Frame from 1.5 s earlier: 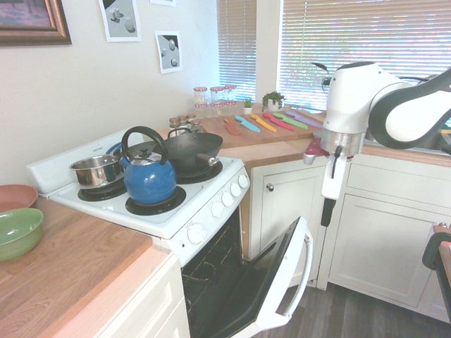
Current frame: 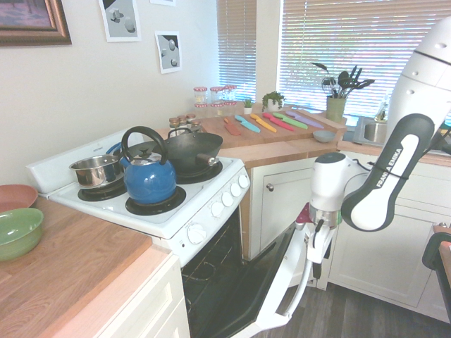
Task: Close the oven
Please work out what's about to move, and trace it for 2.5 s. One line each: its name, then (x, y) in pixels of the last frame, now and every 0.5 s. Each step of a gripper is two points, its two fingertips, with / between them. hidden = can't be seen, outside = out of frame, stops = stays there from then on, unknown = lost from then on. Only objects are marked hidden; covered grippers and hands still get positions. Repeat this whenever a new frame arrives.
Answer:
white oven door: (260, 286) (260, 286) (258, 287) (245, 291) (230, 293) (223, 292)
robot gripper: (316, 278)/(321, 267) (303, 294)/(311, 280) (285, 300)/(295, 282) (265, 294)/(277, 274) (238, 282)/(251, 263) (223, 277)/(237, 257)

